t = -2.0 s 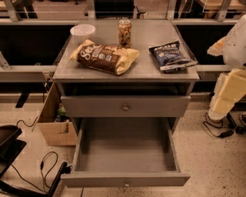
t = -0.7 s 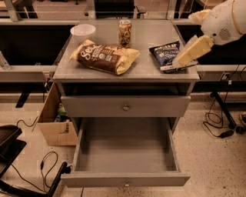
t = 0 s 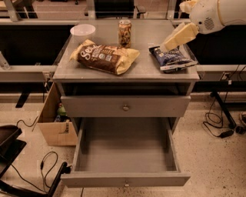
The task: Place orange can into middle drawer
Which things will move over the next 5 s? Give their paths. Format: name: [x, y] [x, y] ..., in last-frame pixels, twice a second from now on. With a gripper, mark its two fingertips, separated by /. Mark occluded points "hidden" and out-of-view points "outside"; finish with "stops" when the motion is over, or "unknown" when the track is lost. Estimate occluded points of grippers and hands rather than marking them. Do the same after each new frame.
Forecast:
robot gripper: [163, 48]/[181, 6] [150, 45]/[172, 11] [132, 35]/[158, 11] [125, 33]/[149, 12] [118, 32]/[141, 12] [113, 32]/[136, 13] [112, 34]/[139, 16] [110, 35]/[136, 18] [112, 33]/[131, 20] [115, 31]/[125, 22] [117, 30]/[123, 23]

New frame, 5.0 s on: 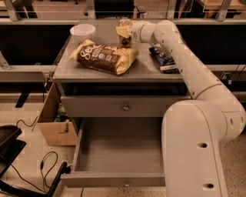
orange can: [126, 33] [125, 22] [127, 11] [131, 14] [136, 18] [147, 32] [145, 35] [145, 42] [145, 71] [144, 100] [140, 108]
robot gripper: [117, 30]/[123, 23] [116, 18]/[122, 11] [117, 7]/[124, 0] [121, 11]/[128, 2] [125, 15]/[133, 5] [136, 31]/[145, 16] [134, 34]/[142, 19] [134, 41]/[142, 26] [135, 72]/[141, 55] [135, 103]/[140, 85] [132, 111]/[137, 94]

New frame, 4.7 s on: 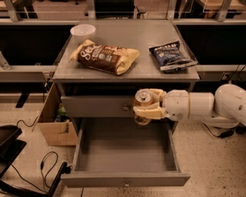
orange can: [143, 107] [139, 109] [130, 119] [120, 130] [111, 135] [106, 139] [101, 143] [99, 147] [99, 149] [99, 149] [100, 154]
robot gripper: [134, 110]/[139, 92] [131, 112]/[135, 95] [122, 122]/[126, 106] [112, 134]/[116, 118] [104, 139]/[107, 125] [100, 143]/[102, 129] [96, 147]/[98, 133] [94, 152]/[96, 137] [93, 153]/[95, 139] [93, 155]/[94, 140] [94, 161]/[94, 140]

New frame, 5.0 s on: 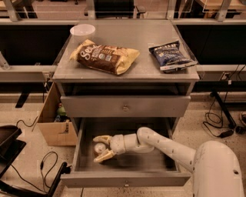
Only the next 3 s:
robot gripper: [94, 161]/[94, 140] [98, 166]/[97, 133] [103, 167]/[102, 129] [120, 169]/[112, 127] [142, 173]/[123, 126] [162, 178]/[136, 125] [175, 184]/[150, 123]

